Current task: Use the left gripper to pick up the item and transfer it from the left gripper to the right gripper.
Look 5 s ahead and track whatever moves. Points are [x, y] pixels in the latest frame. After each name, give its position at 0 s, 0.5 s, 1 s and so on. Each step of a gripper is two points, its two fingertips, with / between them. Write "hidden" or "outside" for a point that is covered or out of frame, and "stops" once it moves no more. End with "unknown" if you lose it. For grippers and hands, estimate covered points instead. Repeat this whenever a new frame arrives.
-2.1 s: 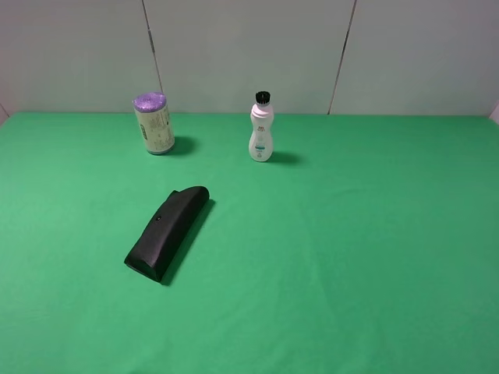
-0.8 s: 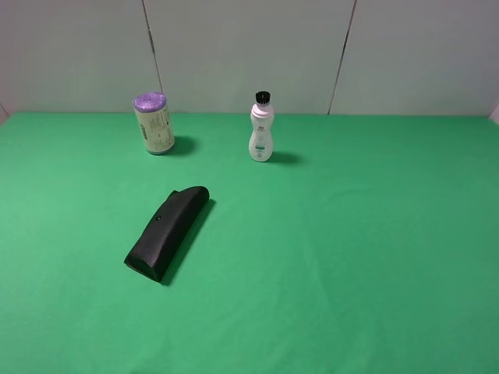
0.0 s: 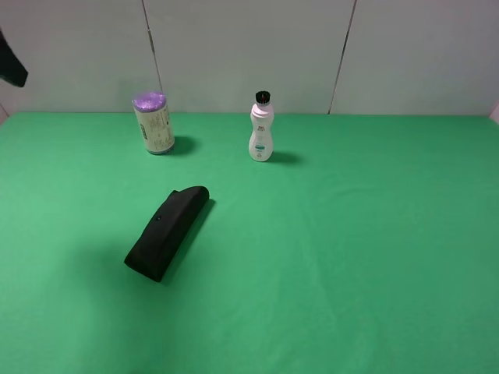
purple bag roll with white label: [154, 123] [154, 123] [154, 123] [154, 123] [154, 123] [153, 112] [147, 78] [163, 47] [219, 54] [266, 87] [289, 114]
left gripper: [0, 84]/[23, 85] [55, 80]/[112, 83] [121, 96]/[170, 101] [129, 116]/[178, 122] [135, 119]/[176, 125] [137, 108]/[169, 113] [128, 73]/[164, 77] [140, 40]/[183, 45] [196, 44]/[241, 52] [243, 76]/[289, 85] [265, 105]/[313, 110]

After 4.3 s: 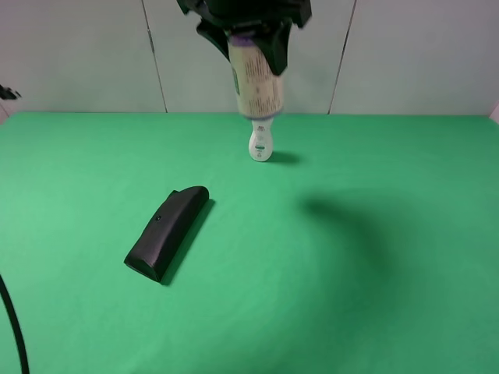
purple bag roll with white label: [256, 75] [279, 102] [302, 130] [321, 143] [333, 137] [346, 132] [353, 129] [353, 129] [352, 129] stops
left gripper: [233, 63]/[278, 74] [255, 92]/[302, 99] [277, 122]/[326, 124] [294, 137]/[346, 135] [306, 134]/[359, 130] [317, 130]/[372, 124] [324, 129]/[380, 121] [324, 129]/[380, 121] [324, 129]/[379, 121] [320, 133]/[396, 114] [315, 130]/[399, 108]
right gripper: outside outside outside [430, 151]/[438, 135] [390, 161]/[402, 139] [351, 171]/[367, 143] [325, 170]/[345, 141] [329, 165]/[343, 143] stops

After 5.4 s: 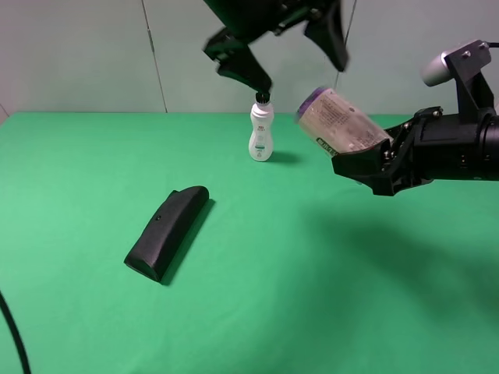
purple bag roll with white label: [348, 133] [346, 133] [345, 133] [345, 134] [345, 134] [346, 135] [346, 135] [351, 145] [347, 168] [339, 187] [337, 197]
left gripper: [267, 90]/[343, 69] [185, 58]/[259, 53] [104, 46]/[181, 56] [27, 112]/[114, 125] outside outside outside outside outside outside outside
right gripper: [333, 165]/[342, 145] [333, 165]/[342, 145] [333, 165]/[342, 145] [333, 166]/[342, 145] [333, 165]/[342, 146] [333, 165]/[342, 145] [333, 164]/[342, 145] [339, 173]/[347, 153] [337, 192]/[348, 172] [332, 208]/[347, 187] [329, 217]/[349, 195]

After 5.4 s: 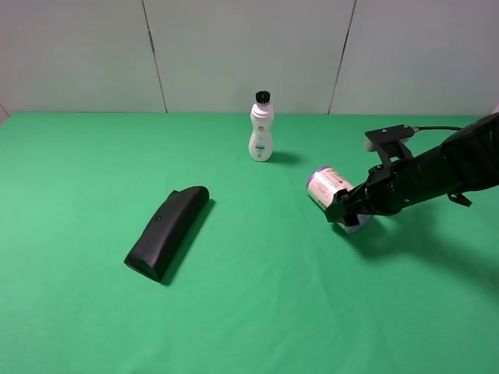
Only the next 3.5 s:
right gripper: [327, 216]/[352, 192] [330, 193]/[352, 172] [366, 171]/[378, 155] outside outside outside outside outside

